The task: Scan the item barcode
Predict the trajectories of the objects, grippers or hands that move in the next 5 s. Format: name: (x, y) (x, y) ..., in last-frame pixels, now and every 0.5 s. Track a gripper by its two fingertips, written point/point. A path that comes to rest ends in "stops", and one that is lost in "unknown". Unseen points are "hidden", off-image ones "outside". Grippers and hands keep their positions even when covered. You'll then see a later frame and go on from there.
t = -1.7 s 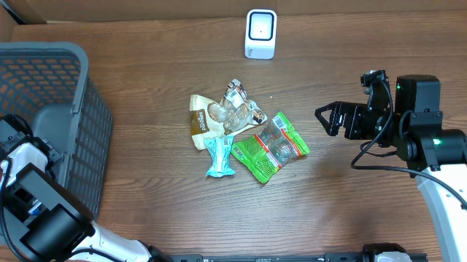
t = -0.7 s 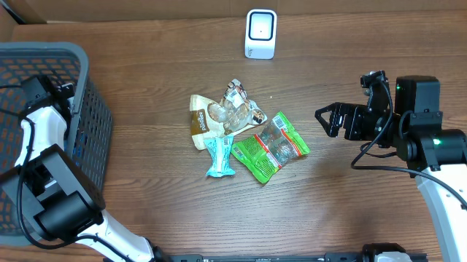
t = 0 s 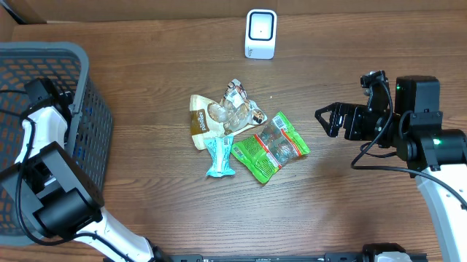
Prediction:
dark blue snack packet: (80, 131) (74, 87) (67, 42) (214, 110) (246, 131) (247, 133) (247, 133) (243, 130) stops
beige and brown snack pouch: (224, 115) (224, 115) (224, 115) (224, 115) (225, 114) (225, 114) (225, 114) (219, 113) (215, 113) stops
robot's left gripper: (80, 135)/(81, 135) (54, 94)/(54, 94) (80, 33)/(80, 33) (241, 103)/(241, 103) (240, 119)/(259, 121) (202, 55)/(228, 59) (177, 50)/(218, 56) (176, 50)/(218, 57) (175, 50)/(220, 57) (175, 50)/(220, 57) (179, 51)/(223, 55)
robot's right gripper: (316, 115)/(346, 115) (316, 114)/(346, 114) (316, 114)/(346, 114) (316, 112)/(346, 111) (316, 112)/(346, 112) (312, 119)/(337, 129) (277, 141)/(297, 159) (264, 142)/(274, 154) (278, 146)/(282, 149) (290, 139)/(308, 142) (267, 145)/(282, 142)

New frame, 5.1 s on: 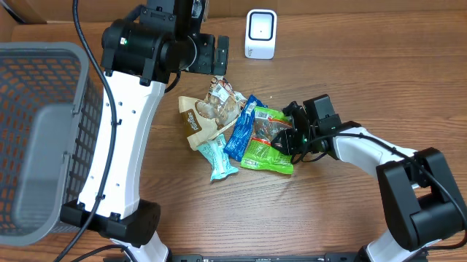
green Haribo candy bag: (269, 140) (281, 122) (291, 112) (288, 129) (282, 129) (309, 124) (318, 133) (305, 148) (300, 154) (299, 149) (291, 134)
robot's left gripper: (179, 52)/(223, 56) (179, 52)/(223, 56) (172, 45)/(216, 46) (154, 42)/(199, 41) stops
robot's right gripper: (273, 145)/(279, 144) (292, 125)/(292, 125) (296, 118)/(296, 118) (287, 140)/(287, 140) (284, 134)/(284, 134) (302, 126)/(302, 126) (330, 123)/(330, 123) (268, 160)/(296, 143) (281, 145)/(311, 131) (291, 150)/(305, 144) (292, 139)/(292, 139)

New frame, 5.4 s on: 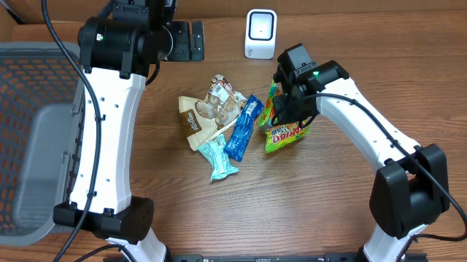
green Haribo candy bag: (283, 119) (279, 125) (274, 109) (268, 60) (256, 41) (251, 38) (250, 44) (250, 44) (252, 56) (308, 83) (356, 120)
robot's right gripper: (284, 116)/(284, 116) (266, 129)/(293, 120) (276, 130)/(277, 129) (270, 62)/(270, 62) (257, 35)/(257, 35) (259, 39)/(259, 39) (258, 49)/(258, 49) (256, 48)/(256, 48) (254, 57)/(254, 57) (310, 91)/(310, 91) (366, 124)/(366, 124)

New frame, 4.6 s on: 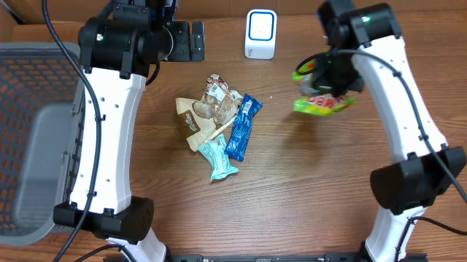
dark blue snack packet: (243, 127) (243, 127) (243, 127) (242, 127) (242, 127) (263, 136) (279, 141) (282, 140) (285, 139) (290, 131) (296, 120)
green Haribo candy bag: (322, 89) (364, 128) (363, 129) stops
robot's right gripper: (329, 93)/(329, 93) (368, 130)/(376, 133) (334, 95)/(358, 106) (252, 119)/(273, 128) (241, 134)/(246, 136) (259, 149)/(259, 149) (278, 143)/(296, 137) (288, 122)/(307, 120) (282, 135)/(290, 133) (283, 140)/(284, 140) (288, 109)/(288, 109)

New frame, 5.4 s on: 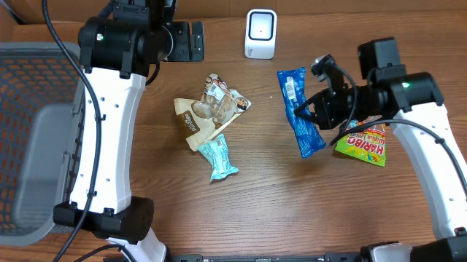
dark blue snack packet: (301, 112) (290, 116) (290, 123) (283, 139) (283, 139) (283, 139) (282, 139) (281, 140) (281, 140) (282, 140) (285, 140)
robot's right gripper: (296, 113)/(296, 113) (281, 122)/(281, 122) (288, 120)/(288, 120) (271, 132)/(283, 128) (278, 114)/(294, 110) (288, 117)/(296, 115) (282, 121)/(289, 120) (278, 122)/(286, 121) (273, 126)/(280, 124) (275, 130)/(280, 129) (281, 134)/(281, 134)

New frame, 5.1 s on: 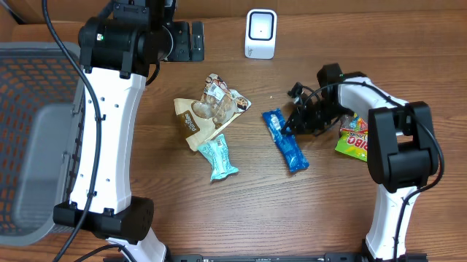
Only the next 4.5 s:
dark blue snack packet: (285, 140) (302, 62) (289, 26) (279, 30) (277, 29) (280, 31) (277, 41) (290, 68) (309, 102) (374, 130)
robot's right gripper: (283, 132)/(283, 132) (301, 43)/(301, 43) (291, 9)/(291, 9) (276, 22)/(276, 22) (271, 25)/(271, 25) (277, 22)/(277, 22) (273, 23)/(273, 23) (276, 32)/(276, 32) (302, 97)/(302, 97) (401, 114)/(401, 115)

